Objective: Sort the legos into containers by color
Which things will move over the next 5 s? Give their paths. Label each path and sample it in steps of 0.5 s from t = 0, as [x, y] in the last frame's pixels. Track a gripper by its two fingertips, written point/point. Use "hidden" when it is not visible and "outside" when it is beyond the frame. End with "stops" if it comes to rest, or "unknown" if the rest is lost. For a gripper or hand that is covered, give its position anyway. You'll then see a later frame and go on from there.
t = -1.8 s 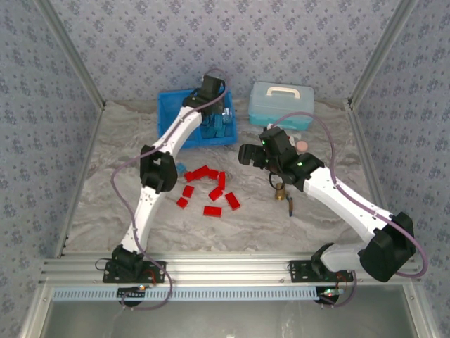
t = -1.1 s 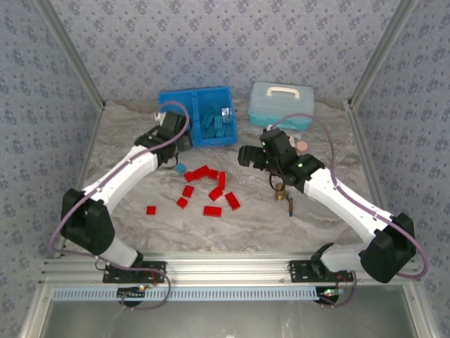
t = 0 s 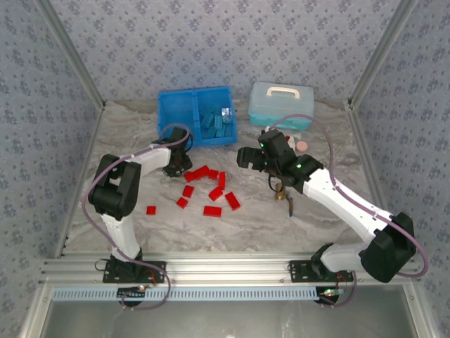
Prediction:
long red lego brick: [232, 201] [232, 201] [232, 201] [232, 201] [232, 201] [232, 201] [232, 201] hidden hidden [183, 125] hidden
robot's left gripper: [176, 171]/[185, 167] [175, 162]/[182, 159] [196, 108]/[204, 105] [207, 106]/[214, 105] [208, 111]/[220, 112] [197, 98]/[212, 99] [159, 155]/[185, 160] [165, 170]/[188, 179] [161, 164]/[185, 173] [132, 154]/[160, 158] [131, 155]/[159, 158]
robot's right gripper: [243, 155]/[268, 158] [243, 155]/[268, 158] [242, 155]/[268, 159] [244, 155]/[269, 159] [244, 155]/[270, 159] [240, 161]/[265, 161] [224, 195]/[246, 188] [228, 206]/[239, 201] [228, 198]/[235, 195] [184, 133]/[191, 131] [173, 130]/[180, 129]

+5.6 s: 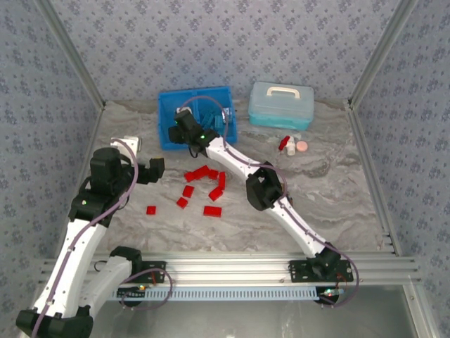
long red lego brick: [221, 180] [221, 180] [221, 180] hidden hidden hidden hidden [174, 133] hidden hidden [182, 127]
robot's left gripper: [131, 155]/[159, 159] [132, 156]/[160, 159] [137, 156]/[164, 159] [152, 159]/[175, 164] [163, 164]/[184, 171] [162, 164]/[183, 172] [148, 157]/[173, 165] [142, 156]/[169, 163] [142, 156]/[169, 163] [142, 157]/[169, 164] [130, 162]/[158, 160]
robot's right gripper: [173, 132]/[183, 130] [170, 123]/[182, 121] [206, 146]/[222, 144] [215, 170]/[233, 169] [217, 179]/[228, 179] [221, 183]/[228, 182] [201, 157]/[207, 157] [171, 133]/[177, 133] [175, 129]/[181, 128] [171, 128]/[181, 126] [191, 122]/[208, 118]

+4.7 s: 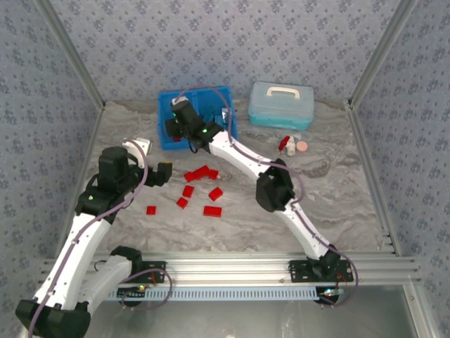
small red lego brick: [151, 210] [151, 210] [151, 210] [151, 210] [151, 210] hidden hidden hidden hidden hidden [169, 118]
robot's left gripper: [141, 157]/[168, 163] [127, 179]/[154, 171] [137, 214]/[161, 205] [145, 213]/[159, 208] [149, 213]/[158, 208] [152, 206]/[158, 202] [158, 138]/[165, 135] [171, 118]/[178, 116] [174, 120]/[185, 118] [172, 146]/[186, 144] [176, 191]/[195, 194]
robot's right gripper: [170, 123]/[181, 121] [210, 139]/[231, 134] [225, 153]/[248, 150] [224, 151]/[247, 149] [224, 151]/[247, 149] [225, 151]/[248, 151] [226, 151]/[249, 150] [228, 151]/[251, 151] [228, 152]/[251, 152] [228, 153]/[251, 153] [225, 155]/[248, 156]

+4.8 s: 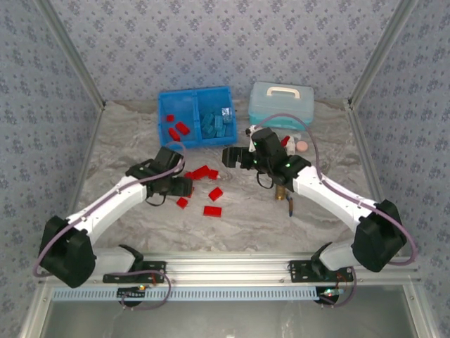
small red lego brick: [182, 203] hidden hidden hidden hidden hidden [184, 116] stops
robot's left gripper: [169, 186]/[187, 188] [176, 199]/[194, 203] [181, 202]/[189, 203] [177, 165]/[185, 165] [174, 114]/[181, 113] [176, 99]/[183, 99] [175, 107]/[186, 105] [167, 103]/[180, 100] [176, 174]/[190, 175] [182, 188]/[196, 189] [184, 194]/[192, 195]

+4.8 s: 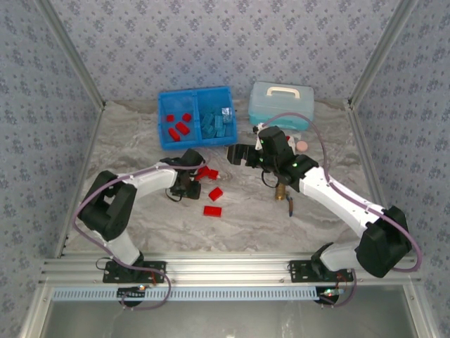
robot's left gripper: [183, 193]/[194, 195] [184, 189]/[191, 190] [176, 133]/[184, 133] [175, 110]/[182, 110] [180, 116]/[186, 116] [178, 116]/[188, 116] [173, 108]/[184, 106] [194, 157]/[206, 159] [205, 172]/[216, 173] [209, 174]/[219, 175] [211, 175]/[218, 176]

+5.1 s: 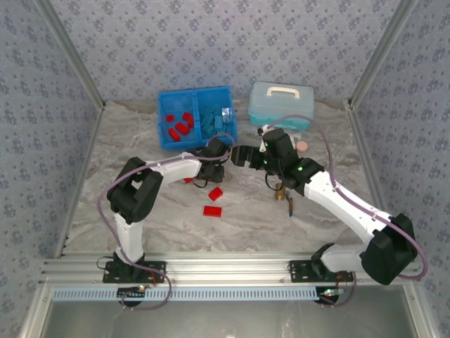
robot's left gripper: [210, 175]/[218, 176] [194, 128]/[202, 128] [175, 102]/[183, 101] [172, 106]/[180, 107] [171, 106]/[182, 106] [176, 120]/[188, 119] [186, 156]/[198, 158] [192, 164]/[206, 169] [196, 171]/[206, 175] [197, 166]/[203, 169] [171, 117]/[179, 117]

